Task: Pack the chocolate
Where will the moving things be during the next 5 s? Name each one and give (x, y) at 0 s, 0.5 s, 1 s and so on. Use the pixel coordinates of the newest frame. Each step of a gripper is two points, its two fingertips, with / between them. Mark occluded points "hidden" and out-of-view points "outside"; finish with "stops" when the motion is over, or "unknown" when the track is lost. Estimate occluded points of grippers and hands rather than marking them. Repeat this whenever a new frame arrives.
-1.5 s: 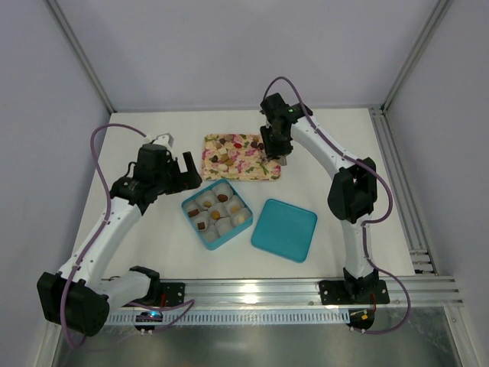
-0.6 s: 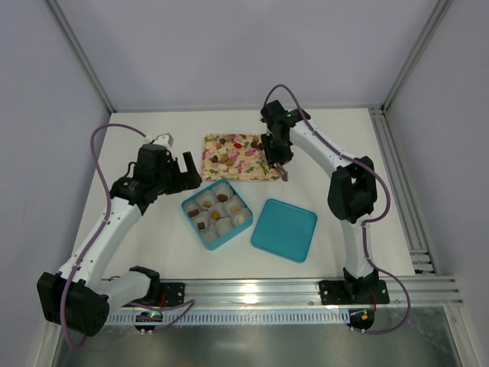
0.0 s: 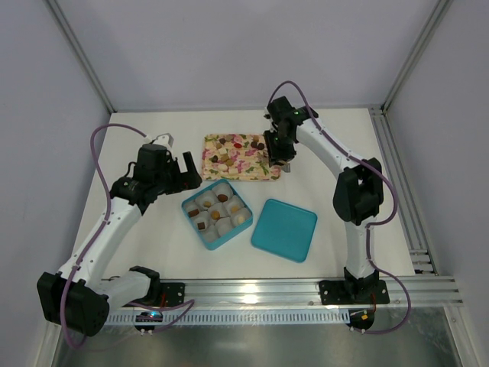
metal tongs: (276, 162) (275, 161) (275, 161) (275, 160) (275, 159) (275, 158) (269, 170) (260, 186) (258, 207) (255, 217) (251, 221)
dark rectangular chocolate: (261, 156) (261, 156) (261, 156) (261, 156) (261, 155) (260, 154) (249, 165) (235, 181) (232, 204) (229, 215) (226, 221)
robot's right gripper: (271, 166)/(279, 165) (272, 165)/(280, 164) (271, 165)/(279, 164) (272, 165)/(277, 165) (272, 163)/(277, 163) (272, 162)/(277, 161) (269, 166)/(274, 165) (257, 191)/(262, 189) (254, 214)/(259, 212) (250, 221)/(255, 219) (248, 225)/(253, 223)

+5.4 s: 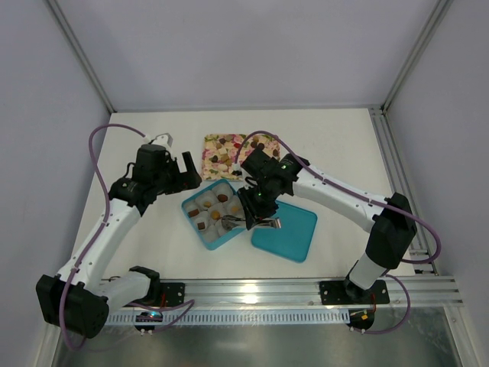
metal tongs: (251, 222) (250, 222) (257, 198) (288, 160) (304, 151) (312, 153) (313, 159) stops
robot's left gripper: (175, 184)/(200, 179) (175, 184)/(200, 179) (175, 184)/(200, 179) (175, 184)/(200, 179) (175, 184)/(200, 179) (175, 184)/(201, 179) (175, 185)/(201, 179) (178, 186)/(204, 181) (180, 187)/(205, 183) (187, 187)/(212, 185) (202, 193)/(227, 192)
robot's right gripper: (249, 228)/(255, 225) (247, 227)/(253, 224) (240, 213)/(247, 210) (279, 164)/(286, 165) (303, 148)/(310, 150) (307, 155)/(316, 157) (307, 164)/(318, 166) (303, 167)/(322, 170) (306, 149)/(327, 154) (311, 175)/(331, 181) (310, 212)/(325, 217)

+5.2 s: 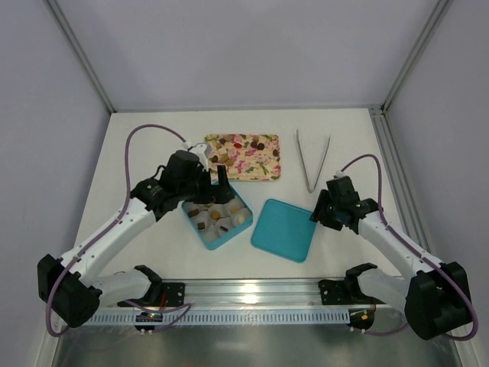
teal square lid: (284, 230) (284, 230) (284, 232) (286, 230) (287, 231) (287, 227) (287, 222) (284, 215) (277, 205) (265, 195) (266, 196)
robot's left gripper: (209, 195)/(234, 195) (233, 211)/(256, 216) (244, 227)/(266, 233) (248, 233)/(268, 238) (251, 233)/(271, 238) (257, 233)/(275, 237) (267, 226)/(277, 228) (277, 225)/(278, 225) (266, 211)/(267, 210) (258, 205)/(259, 204) (257, 205)/(258, 204)
robot's right gripper: (311, 219)/(323, 223) (308, 229)/(316, 232) (311, 230)/(311, 231) (315, 227)/(316, 227) (318, 228)/(318, 228) (318, 225)/(318, 225) (316, 223)/(316, 223) (315, 218)/(315, 218) (308, 206)/(319, 208) (269, 216)/(283, 206) (258, 223)/(271, 208)

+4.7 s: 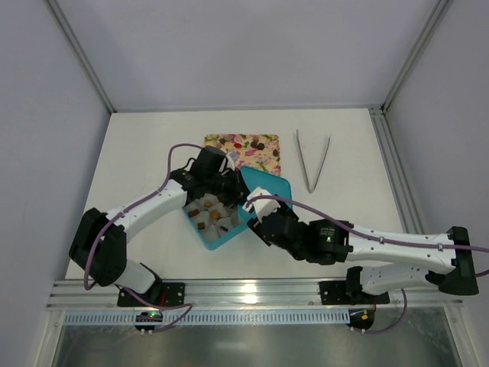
teal square lid: (264, 196) (267, 196) (267, 198) (267, 197) (270, 192) (277, 191) (276, 187) (262, 179) (238, 185) (228, 192) (221, 195)
robot's left gripper: (257, 206)/(258, 205) (258, 205)/(259, 204) (258, 205)/(259, 204) (260, 203)/(261, 202) (252, 206)/(265, 193) (241, 195)/(255, 181) (214, 186)/(226, 175) (177, 208)/(186, 200) (171, 214)/(181, 203) (172, 219)/(180, 208) (174, 218)/(187, 198)
robot's right gripper: (261, 222)/(275, 209) (259, 223)/(271, 208) (263, 219)/(271, 208) (268, 213)/(269, 211) (270, 208)/(271, 206) (278, 207)/(279, 206) (276, 198)/(278, 196) (264, 185)/(265, 184) (246, 187)/(247, 187) (237, 189)/(237, 189) (232, 190)/(232, 190)

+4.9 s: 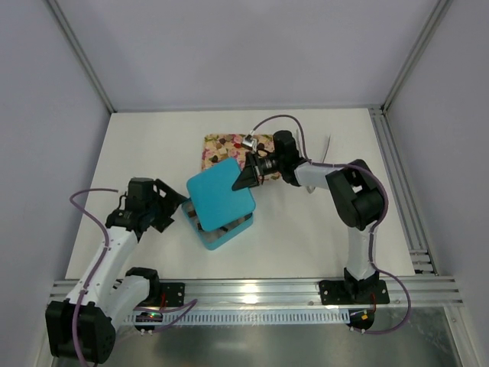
dark rectangular chocolate: (224, 229) (224, 229) (224, 229) (224, 229) (224, 229) (226, 226) (230, 229) (235, 232) hidden hidden hidden
teal square lid: (221, 194) (219, 197) (236, 183) (240, 178) (244, 180) (244, 182) (245, 189) (246, 196) (242, 200) (238, 204) (234, 207)
teal box with paper cups: (217, 214) (217, 214) (217, 214) (217, 214) (217, 214) (221, 212) (227, 213) (234, 214) stops
robot's left gripper: (173, 218)/(186, 198) (180, 216)/(193, 196) (177, 215)/(186, 202) (178, 204)/(186, 197) (180, 209)/(186, 205) (187, 201)/(190, 200) (200, 196)/(201, 195) (205, 196)/(206, 196) (200, 192)/(212, 190) (185, 178)/(204, 172) (189, 191)/(208, 181)
robot's right gripper: (232, 190)/(232, 190) (230, 191)/(230, 192) (248, 179)/(248, 180) (252, 174)/(252, 175) (255, 177)/(256, 178) (256, 180)/(257, 180) (258, 187)/(259, 187) (259, 193)/(259, 193) (256, 195)/(256, 196) (250, 198)/(250, 198) (244, 202)/(244, 203)

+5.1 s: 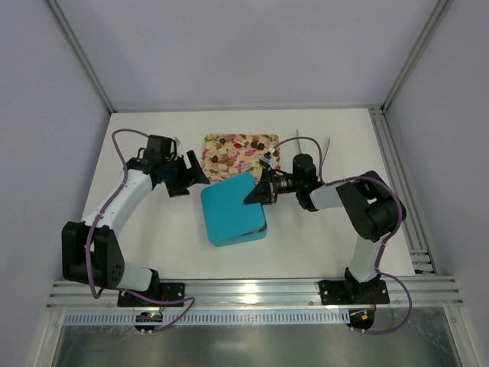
teal square lid: (233, 207) (233, 206) (233, 205) (235, 205) (237, 206) (241, 205) (245, 204) (247, 204) stops
teal box with paper cups: (235, 215) (235, 215) (235, 215) (236, 214) (238, 213) (242, 212) (247, 211) stops
robot's left gripper: (190, 192)/(209, 182) (198, 199)/(215, 189) (203, 201)/(221, 191) (204, 203)/(222, 194) (205, 204)/(223, 196) (207, 207)/(225, 198) (208, 209)/(226, 201) (209, 210)/(227, 202) (212, 209)/(230, 201) (216, 207)/(235, 200) (221, 207)/(240, 200)
robot's right gripper: (244, 202)/(244, 203) (243, 202)/(243, 202) (244, 199)/(245, 200) (245, 201)/(245, 202) (247, 201)/(247, 202) (252, 200)/(252, 201) (259, 198)/(260, 200) (267, 197)/(267, 199) (274, 198)/(275, 200) (278, 198)/(280, 202) (273, 202)/(280, 206)

